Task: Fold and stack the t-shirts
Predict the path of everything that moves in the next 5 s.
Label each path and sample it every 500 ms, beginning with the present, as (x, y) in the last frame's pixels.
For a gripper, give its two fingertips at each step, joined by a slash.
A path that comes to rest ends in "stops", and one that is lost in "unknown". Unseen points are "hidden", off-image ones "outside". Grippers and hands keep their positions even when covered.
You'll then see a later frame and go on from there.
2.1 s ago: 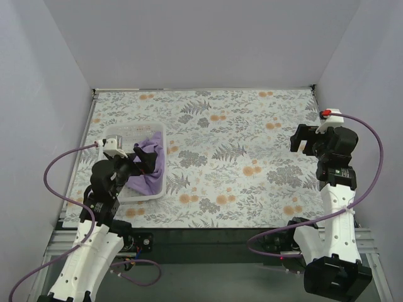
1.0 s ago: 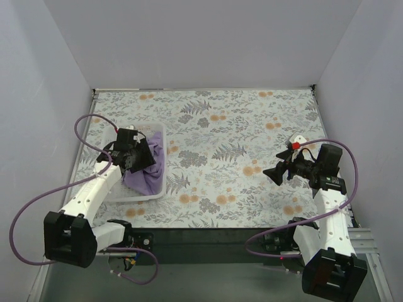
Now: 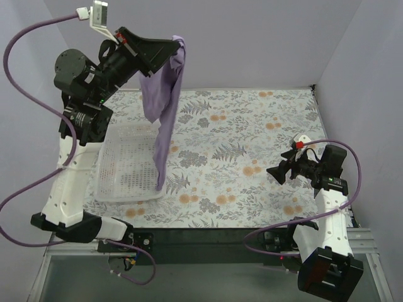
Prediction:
purple t-shirt: (163, 101) (224, 112) (232, 127) (212, 122) (205, 143) (219, 165) stops
white plastic basket: (132, 162) (132, 162) (132, 162) (132, 162) (132, 162) (132, 162) (132, 162) (132, 162) (130, 162) (123, 150) (117, 133)
robot's left gripper: (178, 41)/(178, 41) (221, 12)/(221, 12) (226, 76)/(226, 76) (210, 28)/(210, 28) (238, 90)/(238, 90) (228, 132)/(239, 123) (169, 144)/(182, 132) (156, 151)/(167, 138) (161, 163)/(168, 156) (158, 160)/(160, 159) (150, 135)/(151, 134)
robot's right gripper: (267, 168)/(281, 154) (273, 166)/(288, 154) stops

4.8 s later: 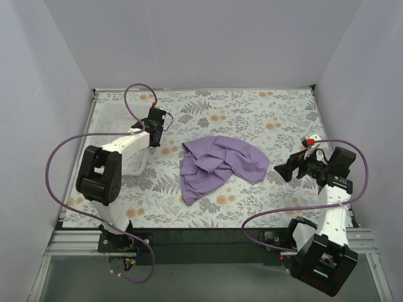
purple t-shirt: (219, 165) (219, 165) (219, 165) (219, 165) (219, 165) (219, 165) (219, 165) (219, 165) (222, 163) (232, 158) (229, 163)
white plastic basket: (117, 138) (118, 122) (118, 116) stops
robot's left gripper: (152, 144)/(153, 144) (148, 124)/(156, 121) (146, 127)/(159, 116) (166, 171)/(174, 162) (168, 170)/(177, 161) (170, 170)/(178, 160) (181, 183)/(191, 174) (176, 184)/(187, 174) (176, 182)/(186, 172) (178, 181)/(187, 171) (180, 179)/(190, 169)
robot's right gripper: (275, 166)/(290, 155) (274, 166)/(289, 155) (271, 170)/(284, 156) (255, 170)/(263, 153) (251, 171)/(259, 157) (248, 171)/(256, 157) (243, 167)/(249, 155) (211, 158)/(213, 146) (203, 156)/(204, 154) (284, 121)/(284, 121) (273, 144)/(288, 134)

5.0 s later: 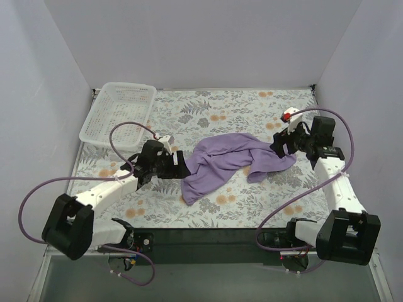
purple t-shirt: (229, 163) (229, 163) (229, 163) (227, 161) (226, 162) (229, 174) (228, 186) (227, 187) (226, 187) (225, 185) (225, 179)
robot's left gripper: (181, 178)/(191, 168) (196, 171)/(204, 164) (204, 163)/(204, 163) (201, 166)/(201, 166) (197, 175)/(197, 175) (198, 199)/(198, 199) (195, 213)/(207, 203) (194, 180)/(208, 174) (202, 169)/(206, 168) (205, 141)/(205, 141) (197, 136)/(197, 136)
robot's right gripper: (271, 145)/(285, 135) (258, 173)/(267, 165) (256, 170)/(265, 163) (254, 171)/(258, 166) (276, 133)/(276, 133) (295, 155)/(295, 155) (291, 166)/(299, 161) (277, 166)/(286, 160) (273, 170)/(281, 164) (277, 163)/(286, 156) (281, 155)/(289, 150)

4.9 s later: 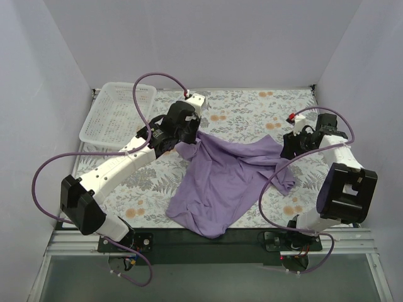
purple t-shirt: (225, 179) (225, 179) (225, 179) (225, 173) (224, 117) (238, 131) (234, 166) (231, 179) stops
robot's left gripper: (199, 135)/(199, 135) (186, 144)/(186, 144) (186, 145)/(186, 145) (183, 141)/(183, 141) (153, 78)/(153, 78) (124, 65)/(124, 65) (195, 109)/(195, 109) (192, 111)/(200, 101) (171, 166)/(178, 156) (171, 186)/(176, 174) (172, 200)/(176, 188)
robot's right gripper: (281, 155)/(290, 150) (276, 145)/(284, 143) (259, 141)/(266, 139) (264, 136)/(264, 136) (330, 60)/(330, 60) (386, 55)/(386, 55) (305, 130)/(305, 130) (292, 134)/(310, 127) (273, 167)/(286, 157) stops

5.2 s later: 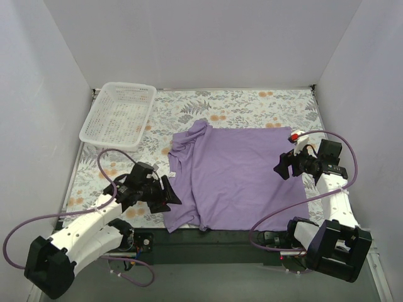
purple t-shirt: (232, 179) (232, 179) (232, 179) (233, 180) (233, 184) (232, 187) (232, 190) stops
robot's left gripper: (175, 209)/(181, 198) (177, 218)/(184, 207) (178, 218)/(185, 208) (181, 212)/(181, 212) (179, 215)/(179, 215) (176, 222)/(176, 222) (172, 230)/(178, 222) (175, 175)/(186, 162) (167, 148)/(180, 138) (168, 135)/(173, 127) (174, 135)/(177, 129)
robot's right gripper: (274, 168)/(288, 159) (275, 167)/(288, 159) (274, 167)/(288, 159) (283, 165)/(298, 158) (294, 180)/(307, 177) (303, 185)/(303, 185) (315, 199)/(325, 196) (297, 176)/(308, 170) (283, 169)/(292, 163) (279, 161)/(289, 157) (279, 162)/(289, 159)

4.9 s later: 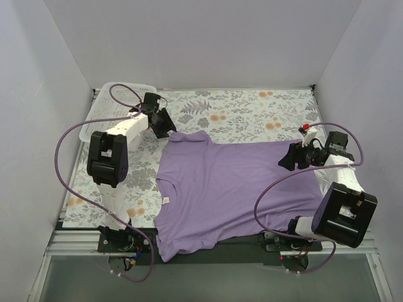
purple t-shirt: (231, 191) (231, 191) (231, 191) (231, 191) (231, 191) (231, 191) (231, 191) (231, 191) (231, 191) (232, 191) (243, 147)
robot's left gripper: (173, 134)/(176, 128) (172, 138)/(175, 132) (172, 139)/(175, 135) (173, 136)/(174, 135) (176, 133)/(176, 133) (176, 133)/(176, 133) (178, 136)/(178, 136) (178, 135)/(178, 135) (178, 136)/(178, 136) (177, 126)/(177, 126) (147, 67)/(147, 67)
robot's right gripper: (279, 162)/(289, 159) (278, 163)/(289, 159) (279, 163)/(289, 159) (279, 163)/(289, 159) (279, 163)/(290, 160) (291, 140)/(303, 138) (295, 135)/(304, 136) (296, 136)/(304, 136) (297, 140)/(299, 140) (301, 145)/(301, 145) (370, 76)/(370, 76)

